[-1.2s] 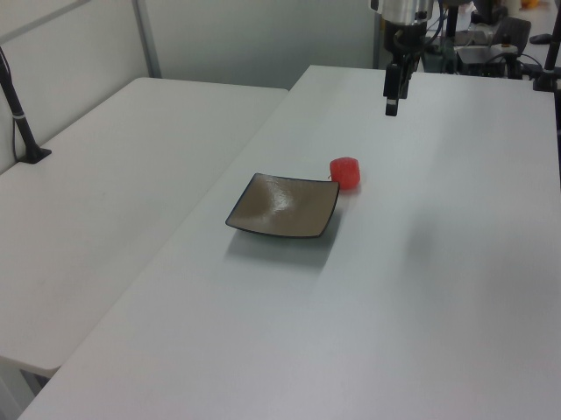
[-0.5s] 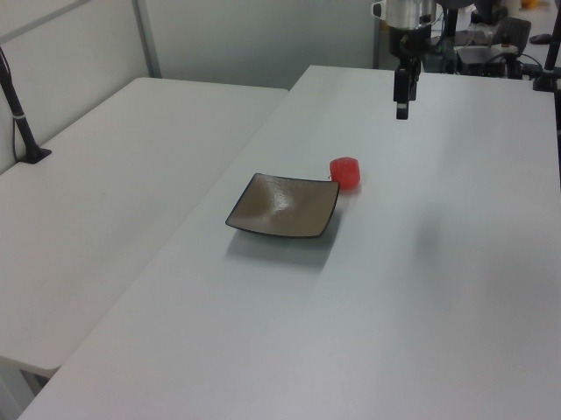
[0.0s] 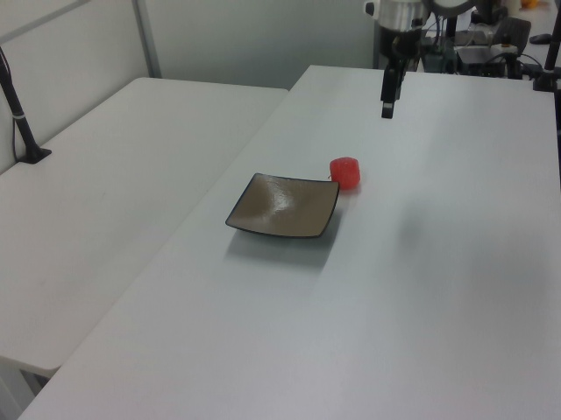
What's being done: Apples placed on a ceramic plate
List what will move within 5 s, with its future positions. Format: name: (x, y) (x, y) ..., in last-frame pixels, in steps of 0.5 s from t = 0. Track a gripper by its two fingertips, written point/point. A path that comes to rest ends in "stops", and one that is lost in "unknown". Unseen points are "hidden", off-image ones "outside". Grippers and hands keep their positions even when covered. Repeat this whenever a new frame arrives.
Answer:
red apple: (345, 173) (345, 173) (345, 173) (345, 173) (344, 172) (338, 161) (320, 153) (298, 186) (292, 199) (292, 197) (288, 196)
gripper: (395, 100)/(388, 117) (372, 117)/(366, 136) (359, 136)/(356, 157) (351, 147)/(347, 169) (348, 155)/(345, 175) (343, 151)/(340, 166) (325, 132)/(321, 146) (310, 157)/(307, 173) (312, 152)/(308, 174) (337, 148)/(334, 170) (370, 116)/(365, 136)

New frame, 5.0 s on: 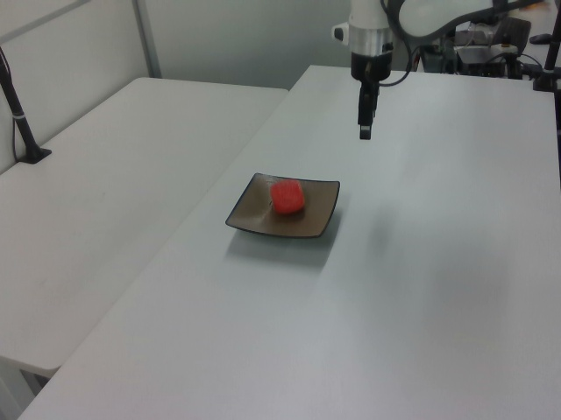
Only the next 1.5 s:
gripper: (370, 117)/(365, 138) (387, 86)/(373, 103) (404, 95)/(391, 112) (404, 96)/(391, 113)

